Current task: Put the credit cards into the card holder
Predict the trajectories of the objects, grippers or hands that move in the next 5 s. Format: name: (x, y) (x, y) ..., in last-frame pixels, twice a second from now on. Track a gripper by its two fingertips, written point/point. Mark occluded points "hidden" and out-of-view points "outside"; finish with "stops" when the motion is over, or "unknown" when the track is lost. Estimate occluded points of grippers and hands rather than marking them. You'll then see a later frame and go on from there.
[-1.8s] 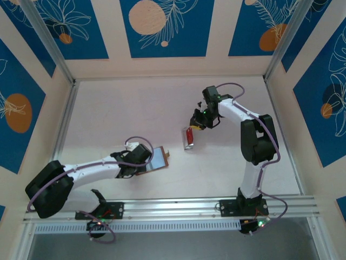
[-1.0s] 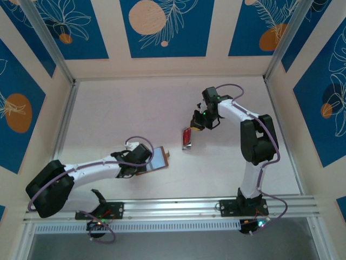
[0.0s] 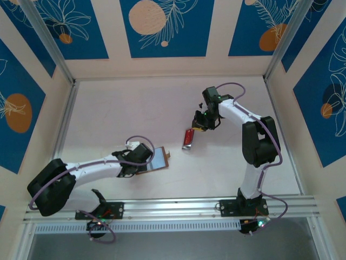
robot's left gripper: (138, 163)/(139, 163) (138, 163)/(139, 163) (138, 163)/(139, 163) (138, 163)/(139, 163) (138, 163)/(139, 163) (138, 163)/(139, 163) (138, 163)/(139, 163) (138, 163)/(139, 163) (138, 163)/(139, 162) (141, 151)/(144, 151) (176, 140)/(176, 140)
robot's right gripper: (194, 128)/(196, 129) (193, 132)/(195, 133) (193, 132)/(194, 132) (194, 131)/(196, 132) (193, 132)/(195, 133) (191, 131)/(192, 132) (190, 132)/(192, 132) (187, 132)/(189, 133) (184, 132)/(186, 132) (190, 129)/(192, 130) (196, 131)/(197, 131)

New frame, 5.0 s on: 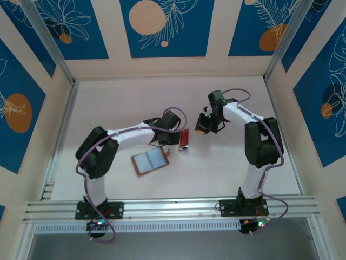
red credit card: (184, 138) (186, 138) (187, 138) (189, 139) (191, 139) (191, 139) (191, 139) (191, 139) (193, 140) stops
clear card stand with black card: (184, 140) (185, 140) (186, 140) (188, 140) (189, 141) (190, 141) (190, 141) (190, 141) (191, 142) stops
robot's left gripper: (176, 140)/(176, 140) (182, 137)/(182, 137) (185, 136)/(185, 136) (189, 137)/(190, 137) (193, 137)/(193, 137) (193, 137)/(194, 137) (193, 137)/(193, 137) stops
robot's right gripper: (197, 131)/(197, 131) (192, 134)/(192, 134) (194, 135)/(194, 135) (201, 132)/(202, 133) (202, 132)/(204, 133) (199, 133)/(201, 134) (197, 134)/(198, 136) (197, 135)/(197, 135) (197, 134)/(197, 134) (199, 133)/(199, 134) (201, 134)/(201, 134)

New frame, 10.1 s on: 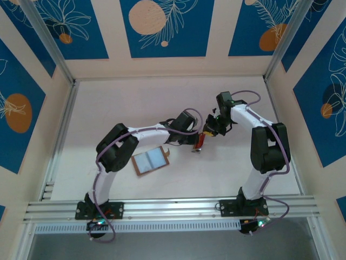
red credit card: (201, 141) (201, 141) (201, 141) (200, 141) (198, 142) (196, 143) (195, 144) (184, 141) (162, 143) (152, 150) (150, 153)
robot's left gripper: (198, 141)/(198, 141) (197, 141)/(198, 141) (197, 141)/(198, 141) (197, 141)/(198, 141) (195, 142)/(195, 142) (190, 143)/(191, 143) (178, 136)/(179, 136) (148, 157)/(150, 157) (141, 164)/(143, 163) stops
robot's right gripper: (204, 133)/(206, 134) (203, 133)/(205, 134) (203, 133)/(205, 134) (199, 132)/(201, 132) (197, 135)/(200, 136) (198, 138)/(199, 138) (197, 137)/(197, 137) (190, 132)/(190, 132) (162, 137)/(162, 137) (151, 143)/(151, 143) (150, 147)/(150, 147)

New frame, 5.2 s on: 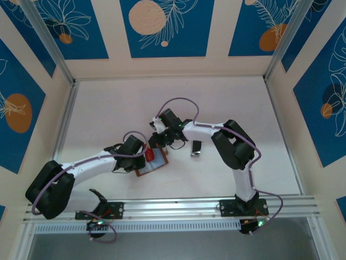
red credit card: (149, 153) (150, 158) (148, 160) (146, 161) (144, 163) (144, 164) (144, 164) stops
robot's left gripper: (141, 164)/(142, 164) (141, 164)/(142, 164) (140, 164)/(142, 164) (138, 165)/(141, 164) (129, 164)/(130, 163) (128, 168)/(129, 168) stops
robot's right gripper: (149, 147)/(149, 147) (151, 152)/(151, 152) (150, 155)/(150, 155) (146, 156)/(146, 156) (145, 158)/(145, 158) (145, 158)/(145, 158) (144, 159)/(145, 159) (143, 161)/(143, 161) (146, 163)/(150, 162) (150, 163)/(150, 163) (150, 162)/(150, 162)

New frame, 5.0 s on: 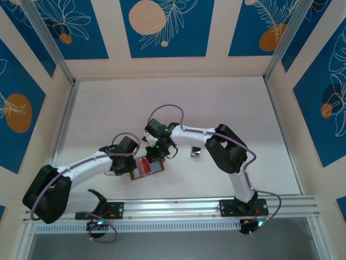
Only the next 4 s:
robot's right gripper: (150, 162)/(150, 162) (149, 163)/(149, 163) (145, 164)/(145, 164) (146, 164)/(146, 164) (148, 162)/(148, 162) (148, 163)/(148, 163) (146, 164)/(146, 164) (143, 165)/(143, 165) (152, 146)/(152, 145)

